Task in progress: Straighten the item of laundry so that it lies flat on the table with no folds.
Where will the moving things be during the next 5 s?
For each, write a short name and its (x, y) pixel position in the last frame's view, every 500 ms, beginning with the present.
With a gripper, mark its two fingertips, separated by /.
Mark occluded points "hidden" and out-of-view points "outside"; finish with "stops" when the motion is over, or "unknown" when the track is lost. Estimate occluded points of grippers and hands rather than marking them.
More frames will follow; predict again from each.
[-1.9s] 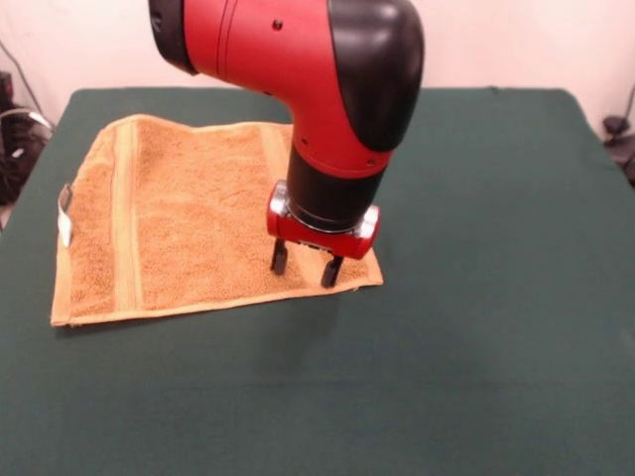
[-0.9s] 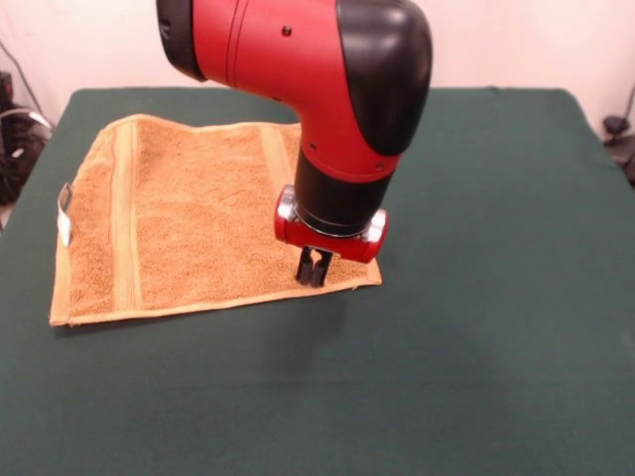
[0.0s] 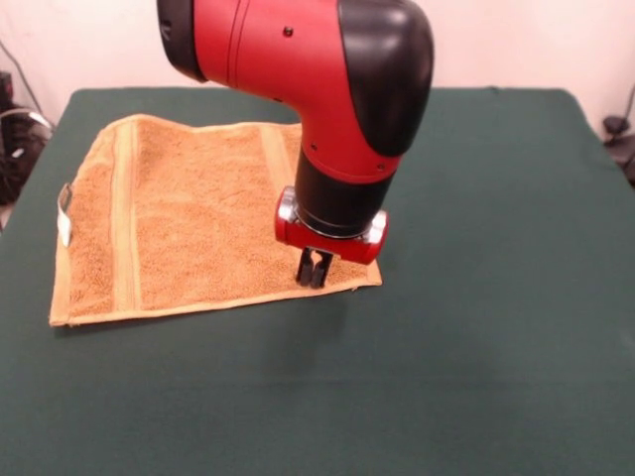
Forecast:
gripper: (314, 291)/(314, 291) (311, 293)/(311, 293) (260, 279)/(260, 279) (231, 273)/(231, 273) (243, 277)/(243, 277) (258, 279)/(258, 279) (281, 270)/(281, 270) (289, 268)/(289, 268) (288, 298)/(288, 298) (284, 339)/(284, 339) (284, 339)/(284, 339)

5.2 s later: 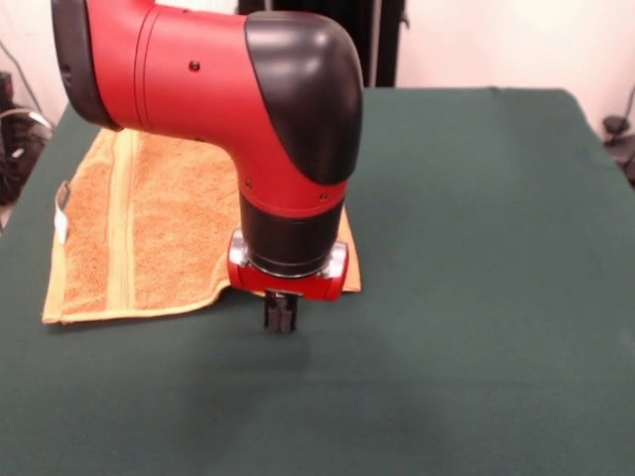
gripper: (286, 335)/(286, 335) (294, 291)/(294, 291) (285, 282)/(285, 282) (282, 282)/(282, 282) (281, 273)/(281, 273) (299, 265)/(299, 265) (295, 266)/(295, 266) (293, 272)/(293, 272) (300, 262)/(300, 262) stops

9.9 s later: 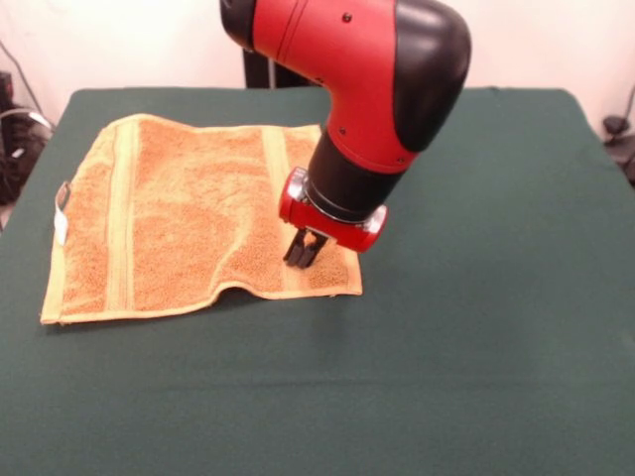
orange towel: (199, 216) (199, 216) (199, 216) (199, 216) (200, 217) (200, 217) (201, 217) (204, 218) (218, 224) (267, 247) (327, 273)
gripper: (300, 272)/(300, 272) (300, 273)/(300, 273) (301, 273)/(301, 273) (301, 273)/(301, 273) (303, 274)/(303, 274) (304, 274)/(304, 274) (305, 274)/(305, 274) (308, 273)/(308, 273) (322, 278)/(322, 278) (387, 300)/(387, 300) (458, 320)/(458, 320)

